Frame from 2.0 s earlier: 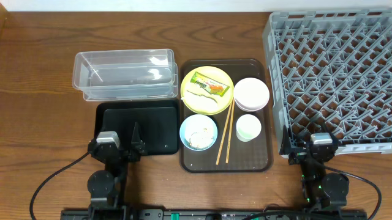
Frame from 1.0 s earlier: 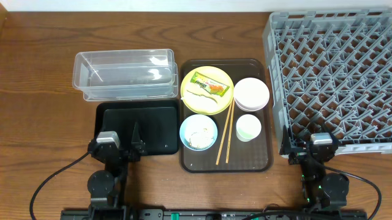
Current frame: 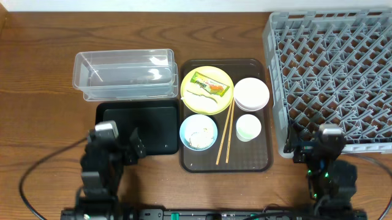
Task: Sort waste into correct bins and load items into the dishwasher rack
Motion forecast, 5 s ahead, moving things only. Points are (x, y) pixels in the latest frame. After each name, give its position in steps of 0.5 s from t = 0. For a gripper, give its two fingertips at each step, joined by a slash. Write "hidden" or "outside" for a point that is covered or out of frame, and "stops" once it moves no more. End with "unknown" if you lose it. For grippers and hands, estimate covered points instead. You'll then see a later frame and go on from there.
crumpled white napkin: (200, 100) (200, 100) (200, 100) hidden hidden hidden hidden (146, 85) stops
robot's left gripper: (107, 133)/(137, 129) (109, 117)/(141, 112) (154, 84)/(181, 83) (196, 90)/(221, 95) (202, 100)/(213, 103) (202, 87)/(205, 87) (148, 68)/(165, 66) (192, 82)/(208, 79) (208, 96)/(221, 89) (209, 92)/(219, 86) (208, 89)/(213, 86)
robot's right gripper: (290, 124)/(324, 124) (291, 110)/(325, 111) stops

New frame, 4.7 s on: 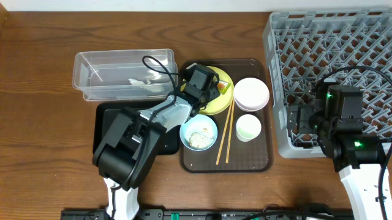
green snack wrapper: (212, 82) (211, 80) (210, 78) (194, 76) (166, 74) (149, 72) stops
light blue bowl: (198, 132) (198, 132) (198, 132) (198, 132) (198, 132) (198, 132) (198, 132) (197, 127) (184, 127) (154, 123) (147, 134)
leftover rice: (199, 134) (199, 134) (199, 134) (199, 134) (199, 134) (199, 134) (199, 134) hidden hidden (154, 126) (148, 137)
robot's left gripper: (209, 90)/(216, 87) (209, 87)/(211, 86) (208, 88)/(208, 87) (159, 65)/(160, 65) (138, 73)/(151, 68) (198, 111)/(213, 114) (215, 136)/(221, 137) (218, 132)/(218, 132) (205, 130)/(206, 130) (174, 120)/(175, 120) (161, 131)/(168, 130)

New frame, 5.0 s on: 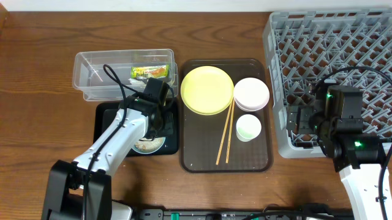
light blue bowl: (147, 135) (147, 135) (149, 133) (154, 128) (160, 122) (158, 122) (152, 123) (151, 118) (158, 114) (173, 116) (194, 121)
robot's left gripper: (160, 131)/(168, 130) (163, 132)/(170, 131) (165, 134)/(165, 134) (183, 122)/(184, 122) (166, 111)/(166, 111) (152, 109)/(152, 109) (148, 108)/(148, 108) (146, 105)/(146, 104) (149, 103)/(149, 103) (199, 116)/(200, 116) (214, 133)/(220, 136)

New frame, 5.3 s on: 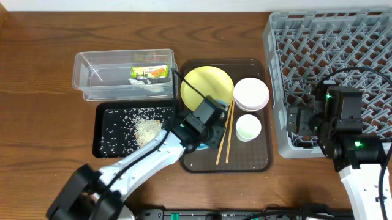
light blue bowl: (207, 125) (203, 129) stops
white cup: (248, 128) (240, 110) (232, 90) (228, 77) (240, 94) (240, 97) (257, 100) (290, 105) (323, 110) (317, 115) (316, 117)
robot's left gripper: (212, 127)/(225, 133) (229, 111)/(242, 117) (233, 117)/(233, 117) (223, 78)/(223, 78) (235, 98)/(235, 98) (235, 100)/(235, 100) (222, 102)/(230, 99) (177, 107)/(193, 107) (150, 108)/(168, 107) (148, 109)/(167, 109) (131, 122)/(150, 118)
robot's right gripper: (289, 111)/(322, 112) (289, 111)/(322, 112) (289, 107)/(323, 108) (250, 109)/(271, 96) (243, 108)/(248, 88) (244, 106)/(246, 93) (246, 103)/(253, 93) (300, 92)/(316, 91) (323, 109)/(339, 113) (307, 108)/(333, 116) (283, 74)/(306, 75)

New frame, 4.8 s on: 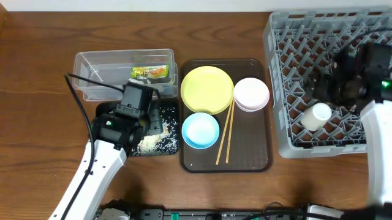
pale pink bowl: (251, 94) (251, 94) (250, 94) (245, 95) (275, 50) (309, 8) (313, 14) (300, 28) (293, 39) (291, 45) (290, 50)
yellow plate: (207, 90) (207, 90) (206, 89) (204, 79) (206, 81) (208, 84) stops
robot's left gripper: (138, 121)/(157, 119) (127, 122)/(147, 116) (127, 122)/(147, 116) (127, 122)/(147, 116) (127, 122)/(147, 116) (127, 122)/(147, 115) (127, 121)/(147, 115) (127, 121)/(147, 115) (127, 121)/(147, 115) (108, 131)/(127, 119) (105, 132)/(124, 120)
robot's right gripper: (303, 83)/(326, 89) (251, 79)/(273, 75) (249, 90)/(266, 87) (260, 92)/(260, 92) (299, 45)/(299, 45) (335, 2)/(335, 2) (325, 21)/(325, 21) (310, 39)/(310, 39) (294, 48)/(309, 46) (230, 98)/(242, 94) (212, 126)/(220, 124)

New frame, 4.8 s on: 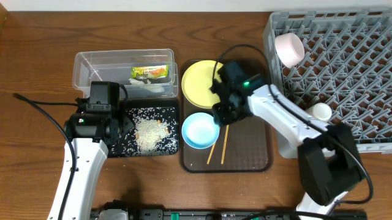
light blue bowl: (200, 130) (202, 127) (204, 124) (255, 55) hidden hidden hidden hidden (318, 45) stops
yellow plate: (208, 84) (208, 84) (208, 84) (208, 84) (208, 84) (208, 84) (208, 84) (208, 84) (208, 84) (208, 85) (229, 65)
robot's right gripper: (215, 123)/(225, 120) (214, 127)/(218, 126) (217, 127)/(217, 127) (273, 44)/(273, 44) outside (359, 19)/(359, 19) (337, 40)/(337, 40) (305, 40)/(322, 39) (234, 67)/(247, 66) (231, 87)/(234, 87) (253, 66)/(253, 66)

